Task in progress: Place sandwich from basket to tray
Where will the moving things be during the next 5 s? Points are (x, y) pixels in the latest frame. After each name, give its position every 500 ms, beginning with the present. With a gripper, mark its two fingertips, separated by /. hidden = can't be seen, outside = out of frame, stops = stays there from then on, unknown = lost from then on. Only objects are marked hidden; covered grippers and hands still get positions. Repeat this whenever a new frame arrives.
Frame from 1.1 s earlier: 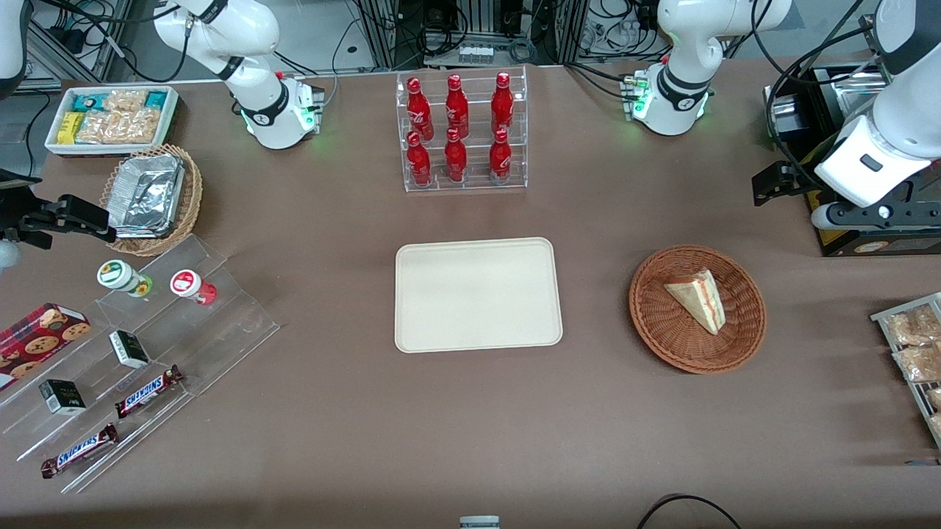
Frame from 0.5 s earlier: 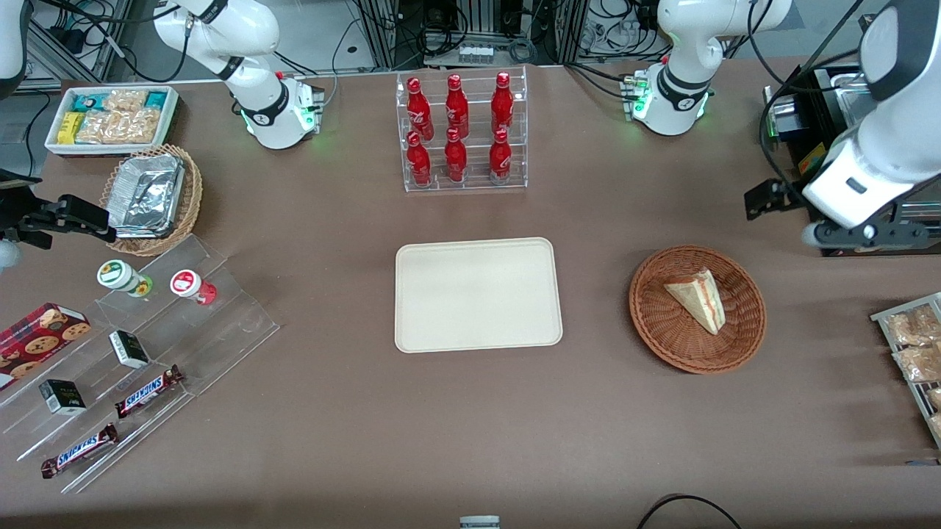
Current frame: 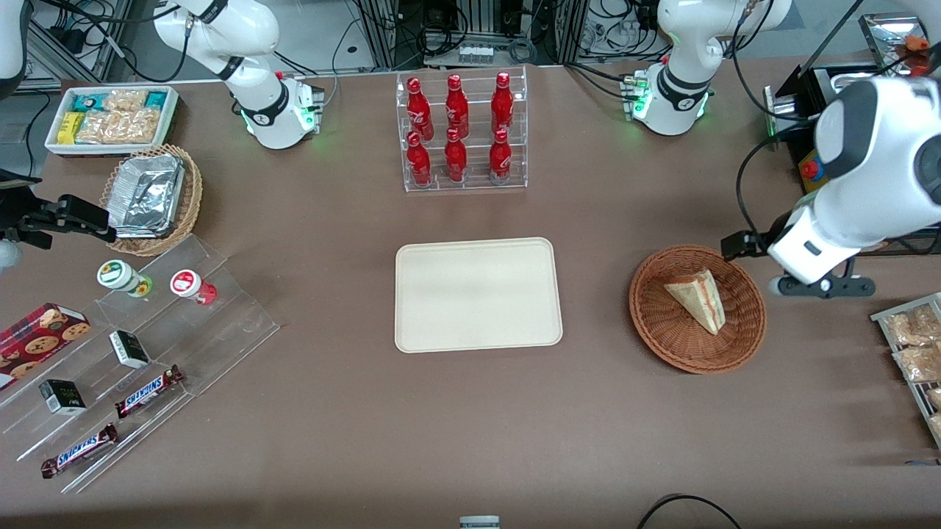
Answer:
triangular sandwich: (698, 298) (698, 298) (698, 298) (698, 298) (698, 298) (698, 298) (698, 298) (673, 298) (617, 302) (561, 306) (503, 298)
gripper: (728, 257)/(780, 257) (721, 283)/(769, 281) (703, 299)/(743, 287) (697, 302)/(729, 280) (691, 301)/(720, 277) (688, 299)/(716, 275) (693, 292)/(704, 282) (691, 284)/(699, 277) (659, 286)/(665, 282) (564, 285)/(571, 284) (501, 277)/(507, 277)

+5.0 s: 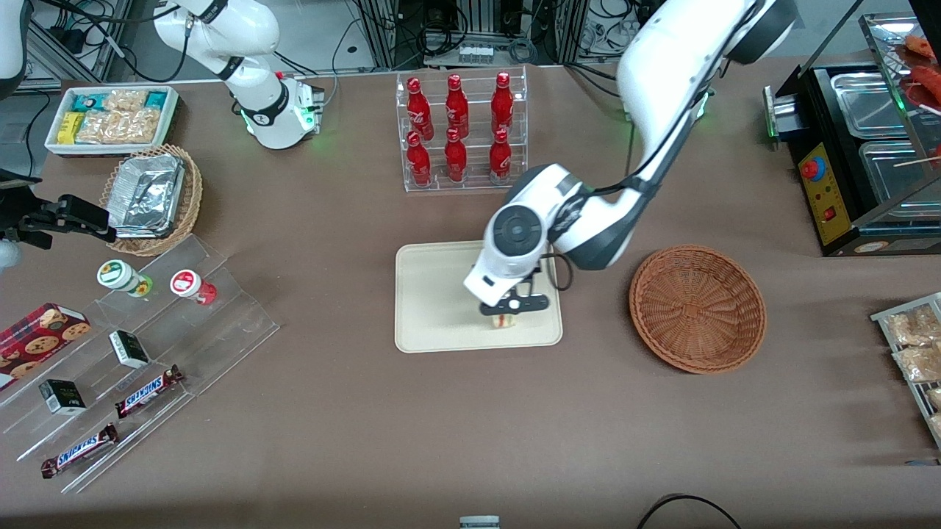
triangular sandwich: (503, 298) (491, 296) (480, 294) stops
gripper: (502, 277)/(508, 277) (479, 278)/(485, 277) (479, 278)/(485, 277) (475, 278)/(488, 276) (460, 281)/(498, 276) (460, 274)/(502, 268) (507, 278)/(552, 282) (589, 288)/(638, 293) (645, 293)/(697, 295) (687, 268)/(740, 267) (729, 217)/(785, 216)

